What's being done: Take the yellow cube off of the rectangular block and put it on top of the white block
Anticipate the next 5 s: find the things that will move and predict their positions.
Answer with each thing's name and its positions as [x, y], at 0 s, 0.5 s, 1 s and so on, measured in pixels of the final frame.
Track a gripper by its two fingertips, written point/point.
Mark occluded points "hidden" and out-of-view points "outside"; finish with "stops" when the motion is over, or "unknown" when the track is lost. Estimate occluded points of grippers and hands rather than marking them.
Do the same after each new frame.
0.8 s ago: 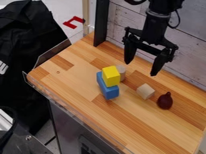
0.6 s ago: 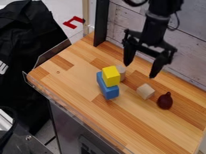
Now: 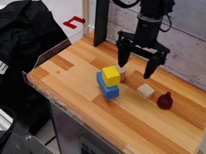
yellow cube: [111, 76] [111, 76] [111, 76] [111, 76] [111, 76] [111, 76] [112, 77] [116, 78] [124, 77] [131, 76] [139, 75]
black robot gripper: [121, 67]/[146, 78] [106, 60]/[129, 73] [97, 59]/[119, 71] [94, 59]/[116, 71] [95, 61]/[115, 74] [99, 66]/[118, 79] [100, 71]/[119, 84] [104, 76]/[118, 85] [112, 75]/[126, 84] [120, 75]/[134, 83] [128, 74]/[143, 82]

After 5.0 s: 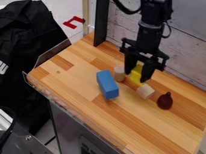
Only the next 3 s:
yellow cube: [139, 75] [144, 81] [146, 84] stops
black robot gripper: [128, 74]/[143, 82] [133, 80]/[148, 88] [135, 83]/[149, 90] [135, 84]/[149, 91] [133, 77]/[150, 86] [130, 69]/[151, 80] [128, 64]/[152, 76]

